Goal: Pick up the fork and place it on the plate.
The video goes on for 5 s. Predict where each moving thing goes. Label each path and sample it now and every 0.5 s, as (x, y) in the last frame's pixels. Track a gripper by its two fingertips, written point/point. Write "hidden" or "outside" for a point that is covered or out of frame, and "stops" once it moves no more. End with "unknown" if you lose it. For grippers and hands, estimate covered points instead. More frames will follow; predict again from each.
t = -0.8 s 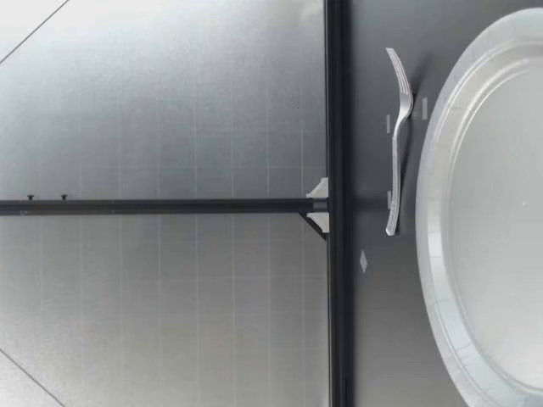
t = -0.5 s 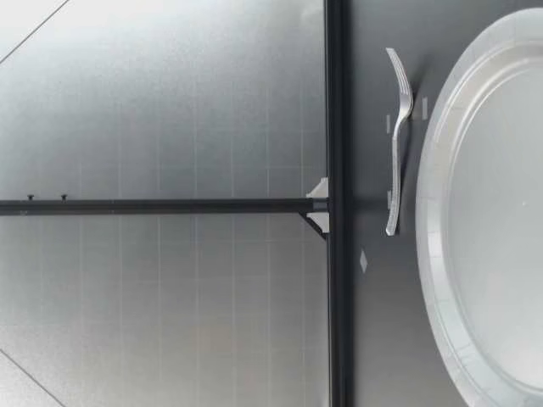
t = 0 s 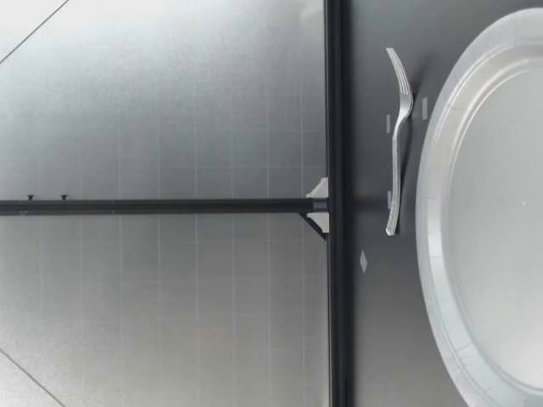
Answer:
clear plastic fork: (397, 139) (397, 139) (397, 139) (397, 139) (397, 139) (397, 139) (387, 141) (334, 152) (278, 172) (187, 239) (82, 316)
black and white robot gripper: outside outside (338, 140)/(331, 124) (375, 140)/(365, 125) (394, 139)/(384, 129) (398, 135)/(391, 128) (391, 132)/(386, 128) (337, 131)/(333, 128) (280, 144)/(278, 143) (193, 220)/(189, 222) (96, 287)/(85, 291)

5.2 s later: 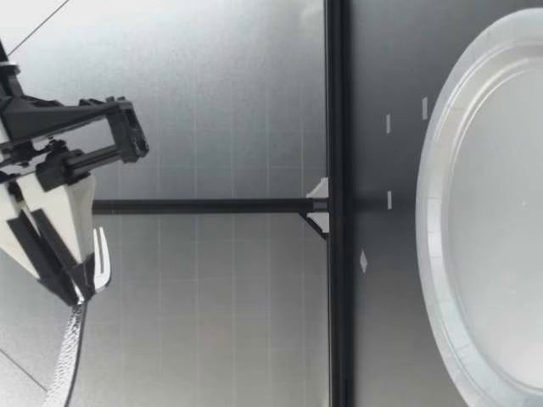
clear plastic fork: (75, 332) (5, 353) (39, 371) (32, 375) (25, 380) (46, 386) (179, 393) (323, 400) (429, 403) (469, 400) (479, 399)
black and white robot gripper: (87, 300)/(74, 305) (19, 326)/(4, 330) (58, 338)/(43, 343) (59, 337)/(48, 339) (61, 335)/(53, 334) (63, 334)/(57, 331) outside (27, 200)/(4, 181) (53, 208)/(30, 189) (74, 215)/(51, 195) (75, 214)/(51, 195)

